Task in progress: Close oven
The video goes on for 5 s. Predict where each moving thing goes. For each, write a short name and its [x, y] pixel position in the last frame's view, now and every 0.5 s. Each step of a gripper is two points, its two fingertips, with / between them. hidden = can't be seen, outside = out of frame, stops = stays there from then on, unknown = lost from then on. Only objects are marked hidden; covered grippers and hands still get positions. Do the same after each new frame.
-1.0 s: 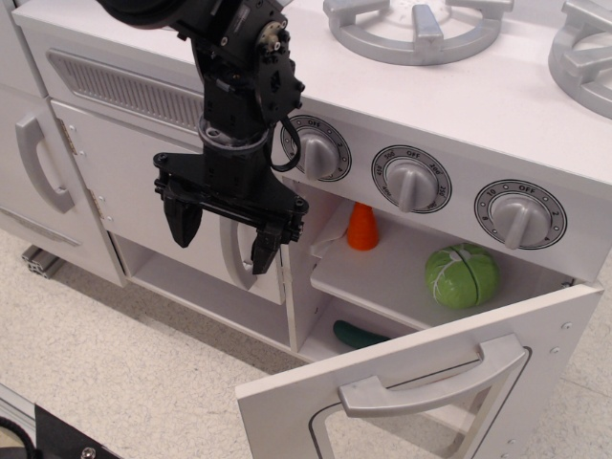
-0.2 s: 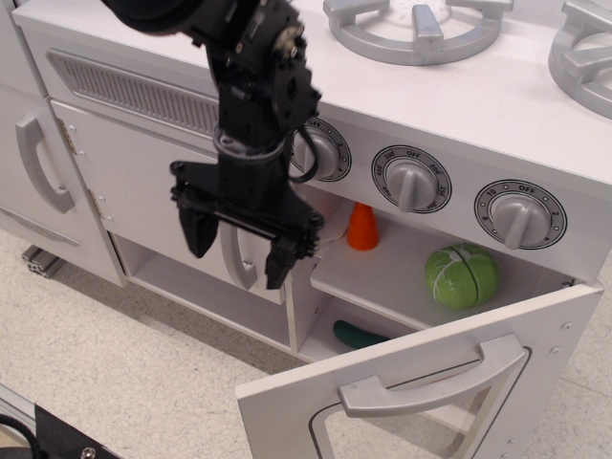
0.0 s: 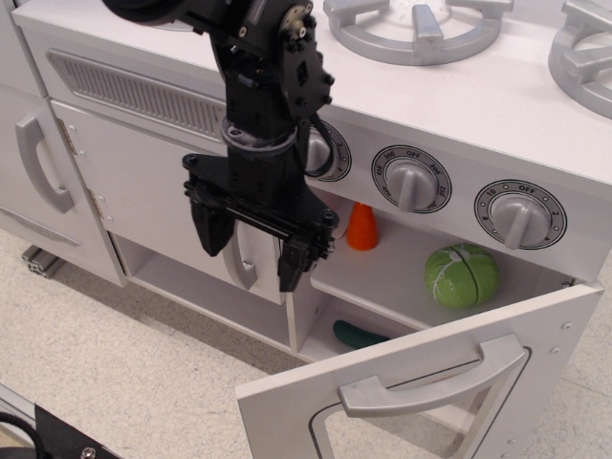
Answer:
white oven door with window: [417, 406] [417, 406] [417, 406] [412, 392] [404, 367] [404, 367] [404, 367] [404, 362] [406, 347] [416, 325] [418, 320]
black robot gripper: [213, 255]/[287, 291] [255, 288]/[320, 340] [279, 360]/[331, 428] [268, 330]/[321, 392] [261, 282]/[318, 334] [248, 312]/[306, 373] [246, 379]/[303, 452] [258, 355]/[322, 406] [266, 320]/[333, 353] [268, 282]/[336, 307] [267, 275]/[334, 298]

